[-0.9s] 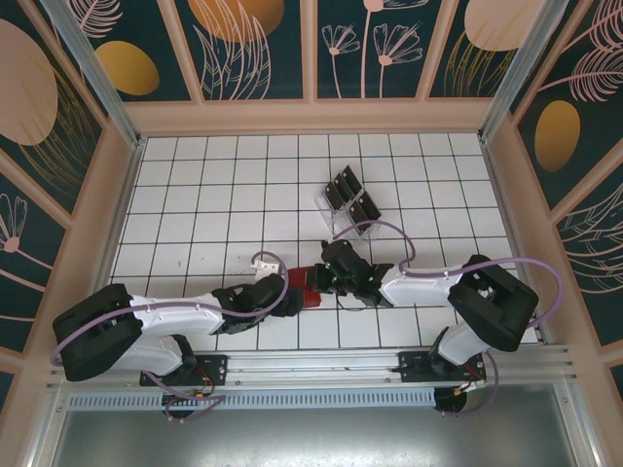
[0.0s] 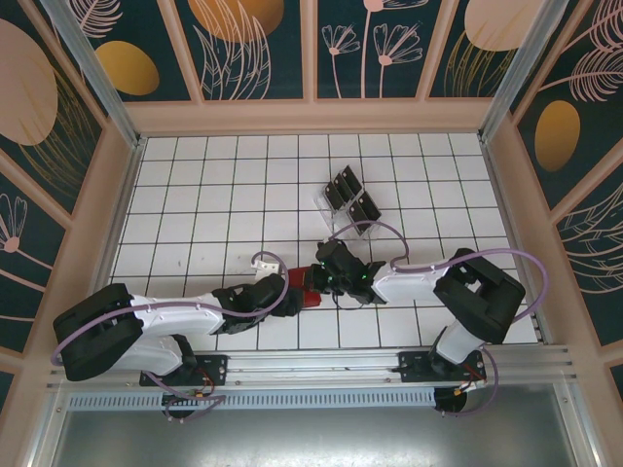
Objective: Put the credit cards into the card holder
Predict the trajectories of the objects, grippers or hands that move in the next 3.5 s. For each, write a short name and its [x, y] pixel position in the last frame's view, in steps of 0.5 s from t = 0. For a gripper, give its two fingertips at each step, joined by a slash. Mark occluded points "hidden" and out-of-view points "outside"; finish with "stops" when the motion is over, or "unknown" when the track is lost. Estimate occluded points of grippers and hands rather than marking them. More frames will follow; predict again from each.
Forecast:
robot's left gripper: [266, 291]/[297, 294] [266, 291]/[297, 294] [266, 291]/[297, 294] [265, 291]/[296, 294] [218, 234]/[253, 224] [156, 219]/[192, 203] [159, 227]/[194, 217] [164, 216]/[198, 209]
robot's right gripper: [307, 279]/[307, 279] [306, 281]/[307, 281] [306, 283]/[306, 283] [303, 282]/[305, 282] [295, 214]/[317, 218] [415, 191]/[446, 204] [434, 219]/[466, 230] [425, 211]/[457, 218]

